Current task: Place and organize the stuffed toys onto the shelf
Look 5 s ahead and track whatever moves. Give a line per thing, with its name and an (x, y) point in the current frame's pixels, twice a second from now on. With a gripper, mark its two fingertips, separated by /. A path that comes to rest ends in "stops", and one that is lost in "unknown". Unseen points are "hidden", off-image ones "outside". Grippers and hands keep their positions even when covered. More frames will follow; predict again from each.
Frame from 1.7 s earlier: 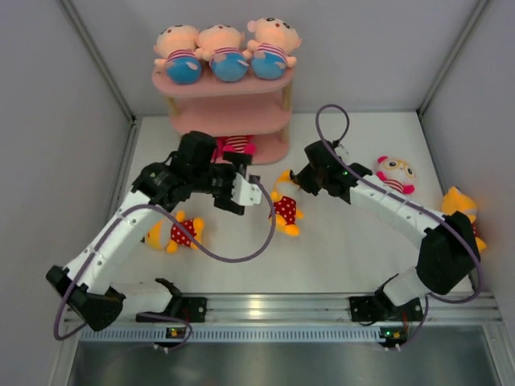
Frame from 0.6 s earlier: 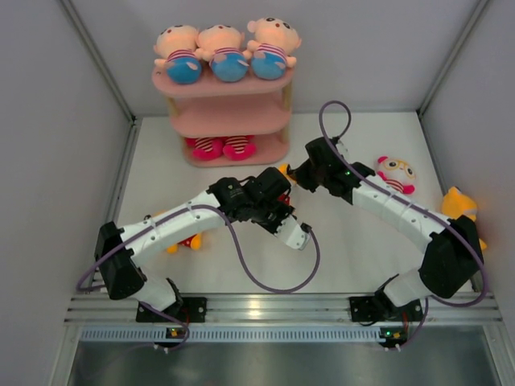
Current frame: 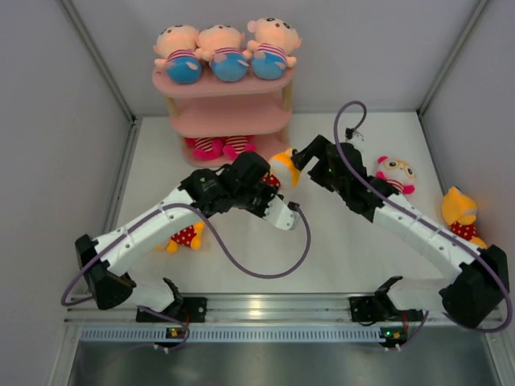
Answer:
yellow plush in red polka-dot outfit: (274, 175) (244, 157) (248, 136) (257, 115) (258, 111) (259, 108) stops
yellow plush in red polka-dot outfit: (462, 220) (462, 220) (462, 220) (462, 220) (462, 220) (462, 220) (462, 220) (462, 220) (462, 219) (461, 211) (401, 177)
robot's left gripper: (266, 195)/(266, 196) (245, 165)/(246, 165) (261, 146)/(261, 147) (264, 129)/(264, 130) (268, 121)/(268, 122) (267, 109)/(264, 129) (261, 114)/(259, 139) (253, 124)/(252, 150) (253, 127)/(252, 154) (253, 128)/(252, 154) (245, 125)/(252, 152)
robot's right gripper: (293, 157)/(315, 172) (332, 155)/(358, 168) (340, 160)/(368, 171) (342, 158)/(370, 169) (346, 158)/(374, 170) (348, 159)/(376, 171) (420, 181)/(438, 209) (472, 233)/(473, 265) (476, 231)/(477, 261) (473, 232)/(473, 234) (440, 158)/(441, 159)

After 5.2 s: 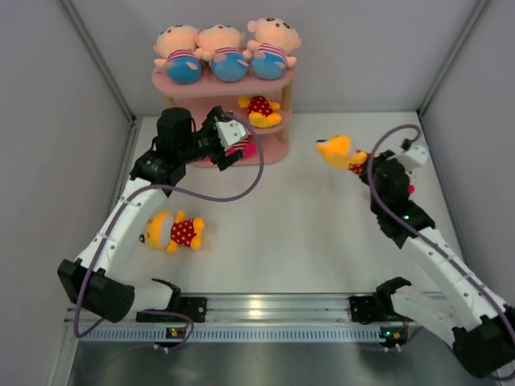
yellow plush in red polka-dot outfit: (348, 156) (287, 216) (267, 237) (254, 249) (254, 249) (246, 244) (234, 240) (228, 245) (226, 248) stops
robot's left gripper: (233, 125)/(245, 151) (206, 177)/(220, 196) (173, 205)/(189, 219) (154, 219)/(172, 226) (159, 213)/(177, 219) stops
robot's right gripper: (371, 159)/(372, 160) (302, 211)/(306, 212) (262, 254)/(275, 228) (285, 211)/(271, 190) (290, 239)/(267, 234) (284, 245)/(262, 240) (248, 230)/(247, 229) (246, 264)/(245, 260) (242, 278)/(240, 262) (251, 281)/(248, 258) (249, 275)/(248, 253)

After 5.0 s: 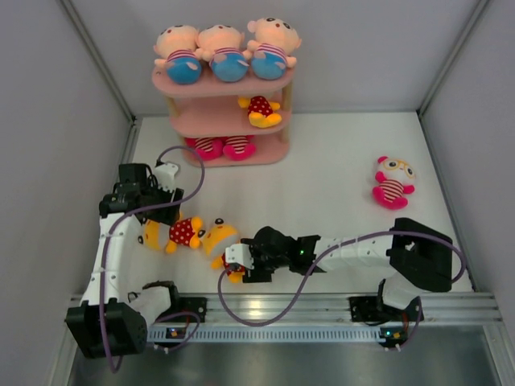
yellow plush in red polka-dot outfit: (224, 249) (223, 246) (219, 199) (214, 130) (216, 125) (225, 112) (230, 106) stops
robot's left gripper: (161, 211)/(179, 217) (161, 211)/(178, 217) (144, 203)/(163, 209) (138, 200)/(158, 206) (139, 200)/(159, 206) (141, 200)/(161, 206) (141, 200)/(161, 206) (150, 205)/(170, 213) (161, 218)/(178, 228) (186, 246)/(198, 260) (183, 239)/(192, 252)
robot's right gripper: (250, 274)/(249, 253) (248, 263)/(248, 262) (241, 209)/(241, 208) (232, 141)/(232, 139) (235, 133)/(235, 132) (234, 128)/(235, 127) (248, 118)/(249, 118) (244, 135)/(259, 122) (238, 133)/(255, 118) (243, 152)/(260, 136) (250, 153)/(268, 138)

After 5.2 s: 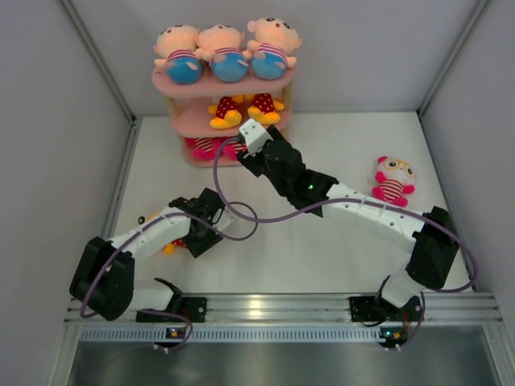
yellow plush in red polka-dot outfit: (169, 231) (170, 225) (172, 232) (173, 232) (165, 216) (160, 208) (156, 205) (157, 207) (158, 204) (158, 202) (158, 197)
robot's left gripper: (185, 241)/(195, 255) (190, 232)/(190, 232) (176, 258)/(176, 258) (167, 255)/(167, 255) (151, 235)/(151, 235) (146, 219)/(144, 234) (139, 201)/(160, 220) (143, 224)/(165, 237) (146, 215)/(164, 229) (157, 213)/(170, 225) (161, 212)/(161, 212)
robot's right gripper: (251, 152)/(269, 138) (252, 153)/(269, 138) (253, 156)/(270, 141) (256, 159)/(272, 144) (260, 167)/(276, 152) (261, 172)/(277, 156) (260, 173)/(276, 156) (257, 174)/(273, 158) (242, 175)/(257, 158) stops

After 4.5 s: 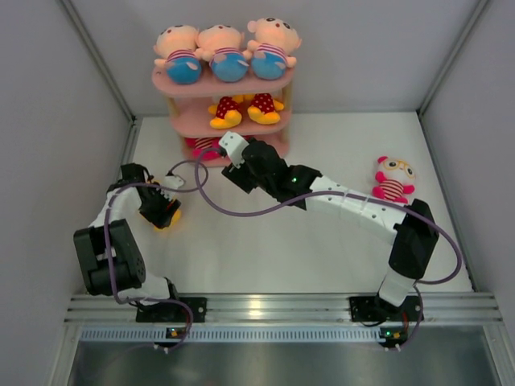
yellow plush in red polka-dot outfit: (158, 202) (158, 196) (178, 152) (189, 129) (192, 120) (192, 113) (192, 109) (192, 110) stops
robot's left gripper: (157, 214)/(170, 225) (161, 210)/(161, 210) (174, 175)/(174, 175) (184, 148)/(184, 148) (186, 136)/(186, 136) (187, 127)/(187, 127) (190, 121)/(190, 121) (189, 119)/(191, 129) (185, 115)/(188, 130) (184, 115)/(188, 130) (180, 132)/(183, 139)
robot's right gripper: (239, 175)/(253, 157) (244, 175)/(258, 157) (273, 171)/(291, 155) (288, 168)/(307, 153) (291, 170)/(311, 155) (292, 170)/(312, 157) (293, 171)/(313, 158) (295, 172)/(315, 158) stops

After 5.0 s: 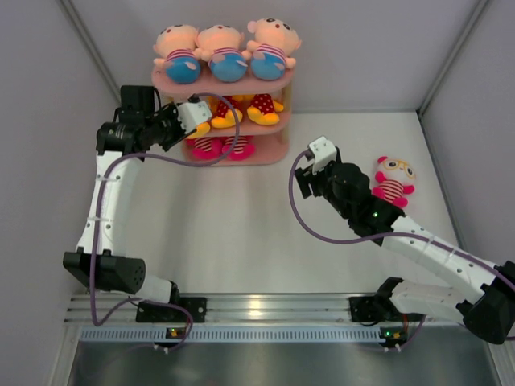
pink striped panda plush: (394, 183) (394, 183) (394, 183) (394, 183) (394, 183) (391, 182) (343, 178) (288, 167) (278, 150) (270, 147) (265, 148)
robot's left gripper: (179, 128)/(183, 135) (189, 152)/(192, 156) (184, 135)/(189, 141) (183, 141)/(198, 160) (181, 155)/(201, 174) (175, 163)/(196, 182) (172, 175)/(193, 192) (166, 180)/(188, 197) stops
robot's right gripper: (298, 173)/(319, 160) (298, 176)/(318, 163) (301, 175)/(322, 163) (367, 171)/(389, 177) (405, 189)/(418, 206) (397, 203)/(398, 204) (339, 181)/(340, 181) (292, 170)/(293, 170) (286, 154)/(287, 154) (277, 151)/(278, 151) (270, 155)/(271, 155)

